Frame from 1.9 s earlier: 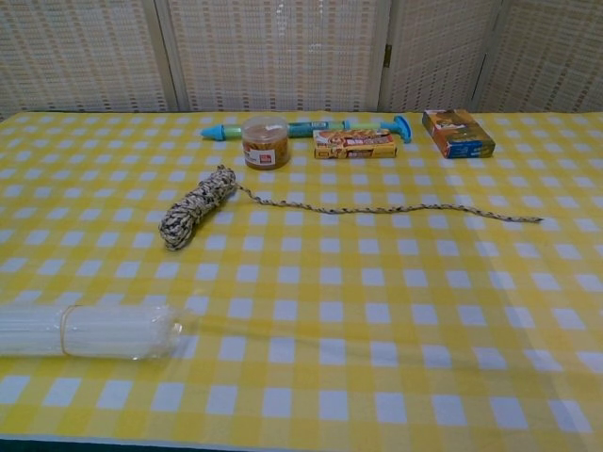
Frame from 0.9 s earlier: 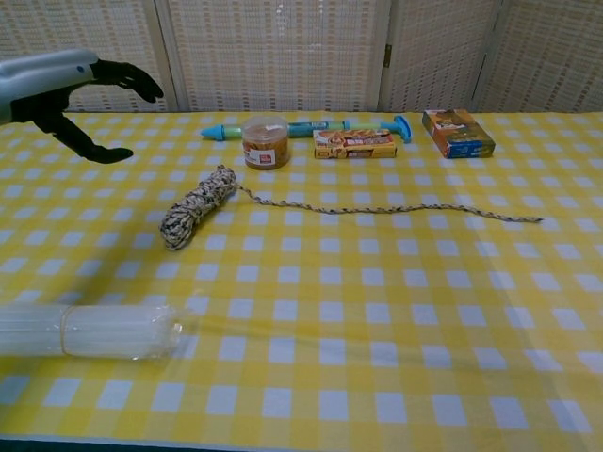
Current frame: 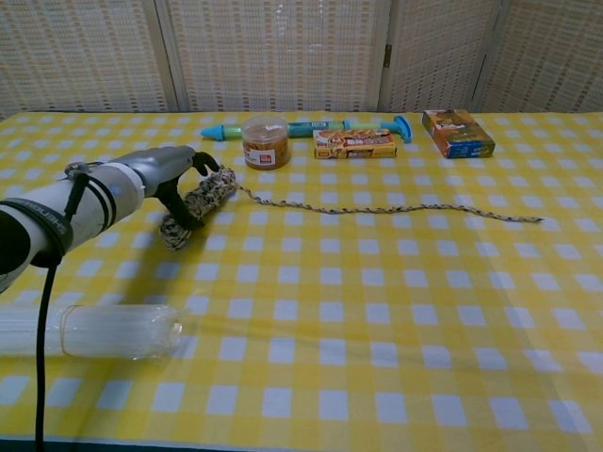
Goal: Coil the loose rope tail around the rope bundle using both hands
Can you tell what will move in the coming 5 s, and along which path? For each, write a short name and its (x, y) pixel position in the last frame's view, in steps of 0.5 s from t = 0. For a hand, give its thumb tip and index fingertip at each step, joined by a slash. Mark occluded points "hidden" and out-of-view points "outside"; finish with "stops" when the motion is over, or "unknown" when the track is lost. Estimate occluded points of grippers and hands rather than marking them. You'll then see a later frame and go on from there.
speckled rope bundle: (200, 205) (193, 201) (194, 202) (195, 200) (197, 196) (196, 198) (194, 203) (194, 207) (191, 209) (189, 208) (211, 180)
left robot hand: (203, 225)/(219, 170) (174, 218)/(180, 180) (176, 219)/(178, 192) (179, 216)/(179, 191) (177, 211)/(180, 185) (172, 215)/(176, 186) (170, 220)/(174, 192) (170, 224)/(175, 197) (168, 227)/(172, 199) (167, 225)/(171, 197) (187, 201)/(189, 172)
right robot hand: outside outside outside outside outside (548, 182)/(527, 149) (474, 201)/(462, 179) (457, 208)/(449, 196) (452, 213)/(449, 205) (448, 211)/(448, 205) (439, 188)/(440, 183)

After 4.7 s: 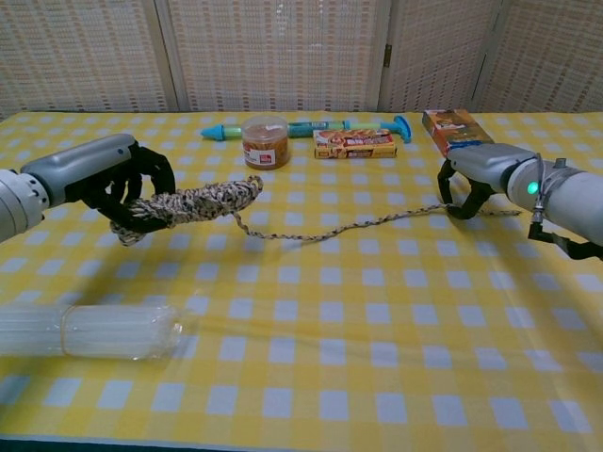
speckled rope bundle: (189, 206) (226, 163) (300, 174) (297, 187) (239, 132) (201, 57) (225, 46) (260, 90) (287, 147) (270, 169) (236, 133)
left robot hand: (167, 223)/(171, 196) (200, 186)/(201, 155) (269, 198)/(272, 166) (279, 205)/(277, 177) (236, 149)/(220, 130) (195, 75)/(178, 61) (219, 65)/(202, 36) (237, 121)/(233, 83) (258, 173)/(263, 137) (249, 189)/(250, 159) (225, 151)/(216, 125)
right robot hand: (447, 208)/(448, 203) (434, 175)/(435, 169) (342, 112)/(343, 105) (291, 58)/(295, 52) (351, 61)/(353, 53) (410, 135)/(412, 127) (364, 123)/(368, 116) (327, 84)/(329, 75) (294, 45)/(298, 37) (285, 40)/(289, 31) (292, 79)/(295, 69)

